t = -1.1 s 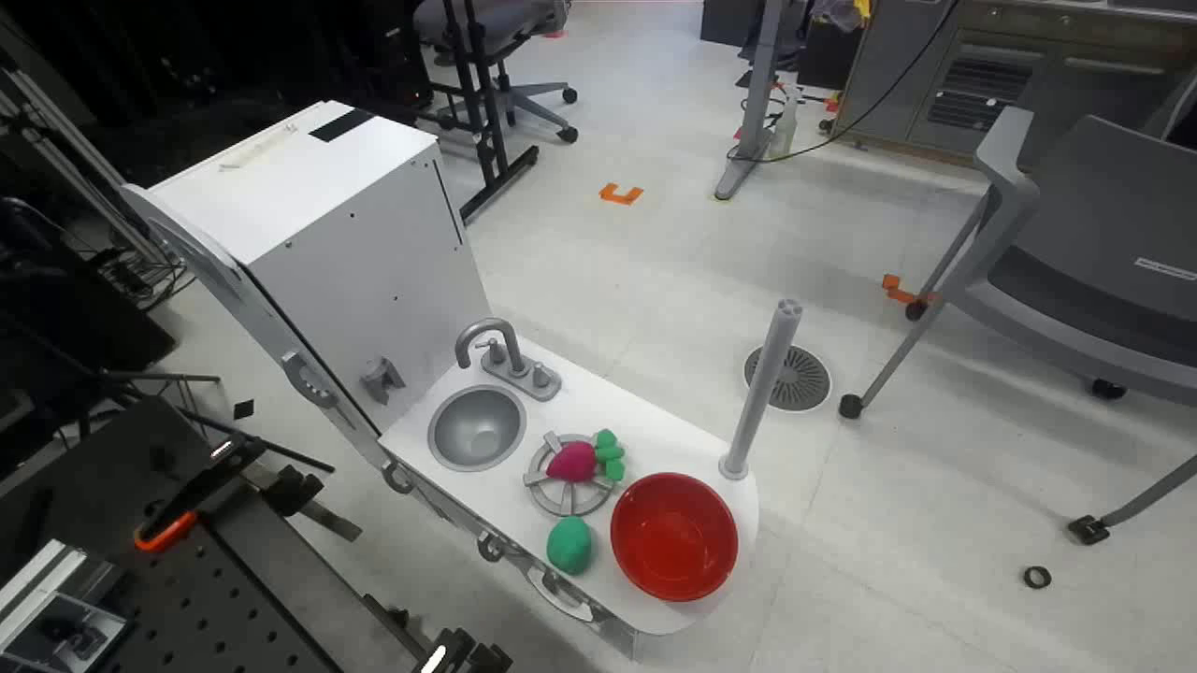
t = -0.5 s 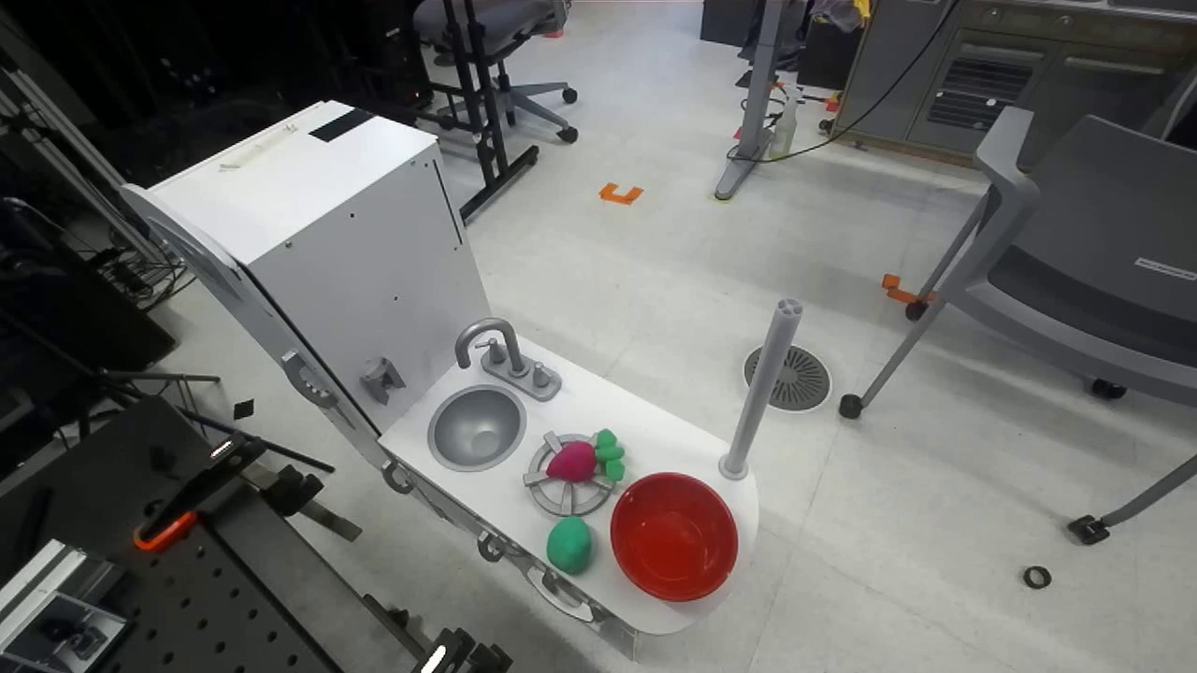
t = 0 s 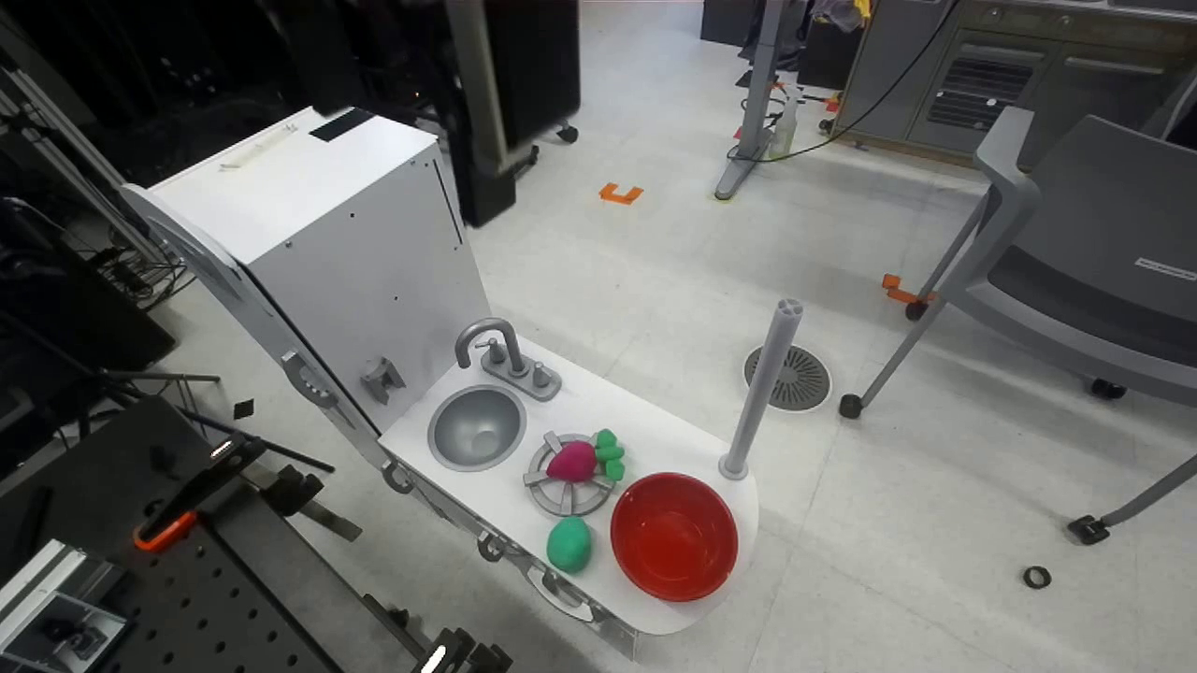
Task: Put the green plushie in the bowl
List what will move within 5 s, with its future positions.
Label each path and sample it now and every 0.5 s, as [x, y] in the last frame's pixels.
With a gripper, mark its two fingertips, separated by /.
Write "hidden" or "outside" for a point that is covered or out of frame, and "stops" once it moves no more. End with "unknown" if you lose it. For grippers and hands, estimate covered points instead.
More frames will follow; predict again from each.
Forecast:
green plushie: [569, 544] [569, 544] [569, 544] [569, 544] [569, 544] [567, 529] [563, 503] [560, 478] [587, 489] [629, 519] [662, 541]
gripper: [492, 205]/[349, 107] [526, 410]/[450, 348] [576, 496]/[515, 445] [589, 527]/[539, 482] [578, 557]/[533, 517] [585, 574]/[549, 543] [561, 549]/[546, 538] [547, 488]/[533, 480] [622, 506]/[609, 494] [668, 533]/[656, 521] [672, 568]/[661, 555]

